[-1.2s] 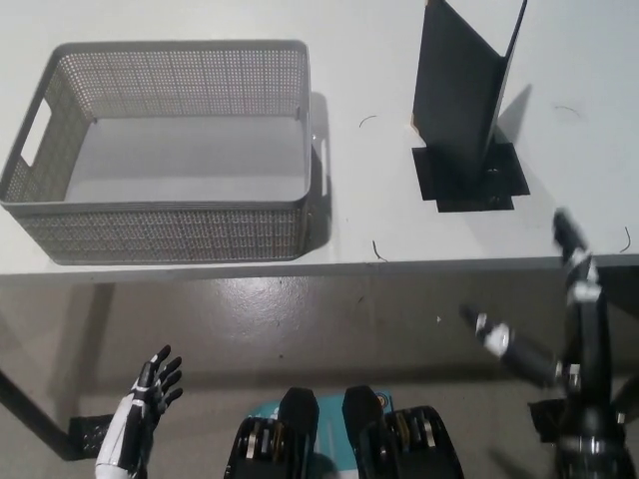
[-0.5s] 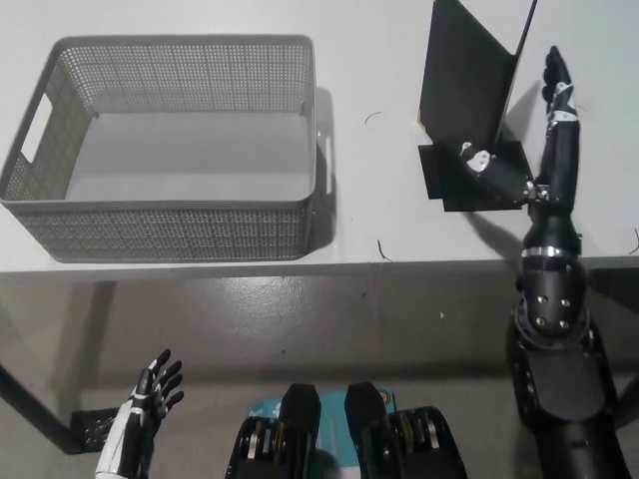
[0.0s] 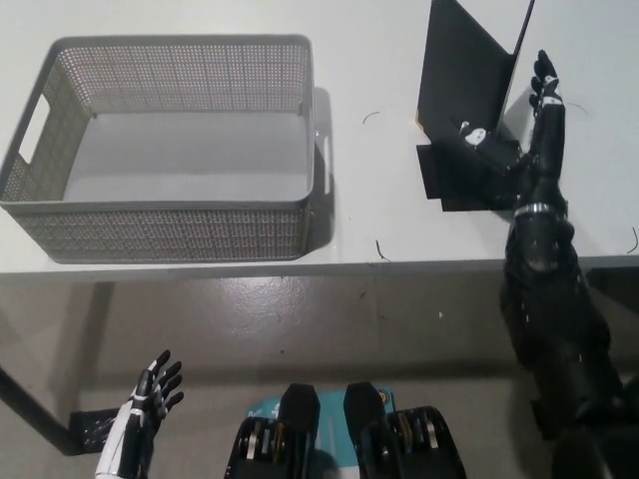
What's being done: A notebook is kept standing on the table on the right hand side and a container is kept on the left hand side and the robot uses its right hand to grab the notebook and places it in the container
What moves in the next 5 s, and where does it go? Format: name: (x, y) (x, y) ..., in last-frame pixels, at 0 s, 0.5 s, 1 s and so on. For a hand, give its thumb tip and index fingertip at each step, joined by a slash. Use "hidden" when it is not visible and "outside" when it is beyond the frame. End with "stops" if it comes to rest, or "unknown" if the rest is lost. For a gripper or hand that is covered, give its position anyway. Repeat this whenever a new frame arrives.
black notebook with gold corners: (470, 80) (449, 75) (416, 104) (402, 119) (486, 45) (510, 6) (404, 13) (316, 29) (300, 80) (300, 113) (273, 120)
left robot hand: (147, 372)/(168, 352) (148, 374)/(170, 353) (147, 374)/(170, 353) (146, 377)/(169, 353) (142, 383)/(166, 360) (141, 394)/(166, 372) (144, 401)/(168, 379) (152, 402)/(175, 380) (167, 393)/(191, 371) (179, 387)/(204, 367) (182, 388)/(207, 368)
right robot hand: (452, 121)/(542, 53) (440, 46)/(490, 19) (450, 25)/(475, 11) (467, 36)/(486, 14) outside outside outside outside outside outside (459, 33)/(506, 9)

